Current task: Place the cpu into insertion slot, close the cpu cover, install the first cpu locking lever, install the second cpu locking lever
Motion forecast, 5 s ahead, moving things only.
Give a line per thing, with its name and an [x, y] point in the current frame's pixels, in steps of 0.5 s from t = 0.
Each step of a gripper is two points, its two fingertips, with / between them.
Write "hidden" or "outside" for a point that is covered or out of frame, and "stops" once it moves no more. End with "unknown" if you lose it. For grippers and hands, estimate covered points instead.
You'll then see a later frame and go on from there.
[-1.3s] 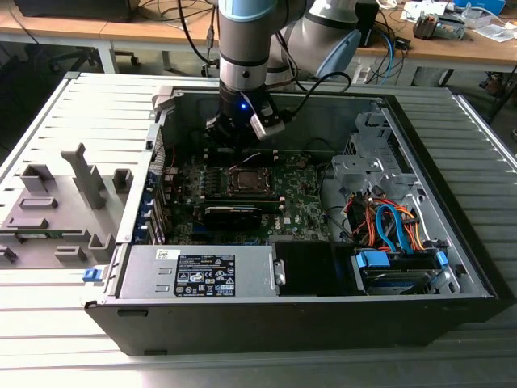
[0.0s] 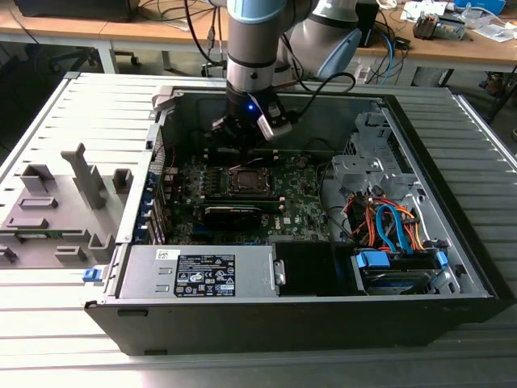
gripper: [243, 162]/[243, 162] [246, 162]/[245, 162] [248, 162]/[248, 162] [250, 163]/[250, 163] [252, 163]/[252, 163] [254, 164]/[253, 164] [255, 165]/[255, 165] stops

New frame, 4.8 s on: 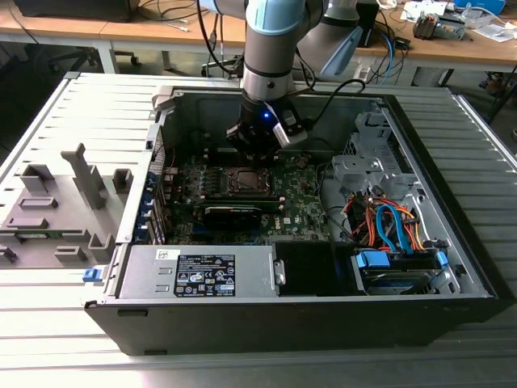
gripper: [256, 167]/[255, 167] [256, 168]/[255, 168] [256, 168]/[256, 168] [257, 168]/[256, 168] [257, 167]/[257, 167] [257, 166]/[256, 166] [257, 168]/[257, 168] [257, 173]/[257, 173] [258, 178]/[257, 178] [258, 180]/[258, 180] [258, 176]/[258, 176]

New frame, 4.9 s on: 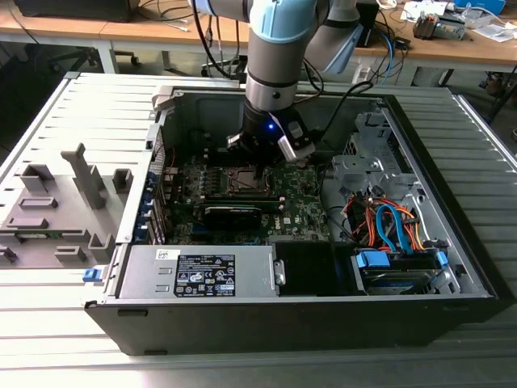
gripper: [258, 177]/[258, 177] [259, 171]/[258, 171] [259, 169]/[259, 169] [259, 166]/[259, 166] [259, 165]/[259, 165] [260, 164]/[259, 164] [259, 164]/[259, 164] [260, 166]/[259, 166] stops

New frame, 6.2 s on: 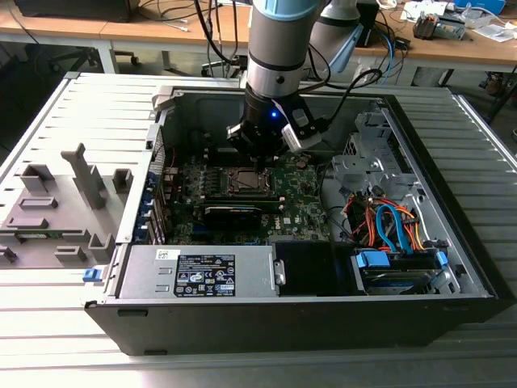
gripper: [260, 170]/[260, 170] [260, 170]/[260, 170] [260, 171]/[260, 171] [260, 171]/[260, 171] [260, 172]/[260, 172] [260, 173]/[260, 173] [260, 173]/[260, 173] [260, 174]/[260, 174] [260, 177]/[260, 177] [260, 179]/[260, 179] [260, 181]/[260, 181]

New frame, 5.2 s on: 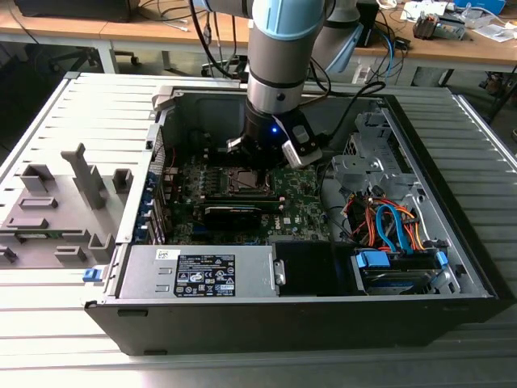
gripper: [260, 182]/[260, 182] [261, 183]/[260, 183] [261, 185]/[260, 185] [261, 186]/[260, 186] [261, 188]/[260, 188] [261, 189]/[260, 189] [260, 190]/[260, 190] [260, 191]/[260, 191] stops

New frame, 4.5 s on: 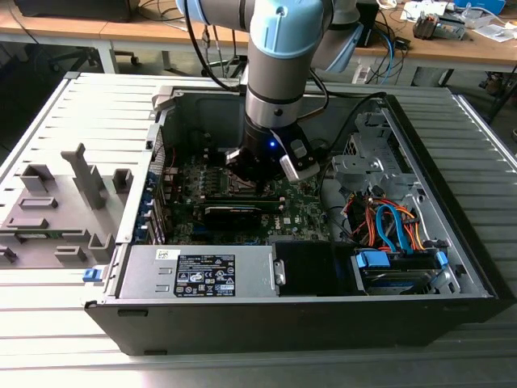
gripper: [260, 192]/[259, 192] [257, 192]/[256, 192] [254, 193]/[254, 193] [252, 193]/[252, 193] [250, 193]/[250, 193] [247, 193]/[246, 193] [243, 193]/[243, 193] [240, 194]/[240, 194] stops

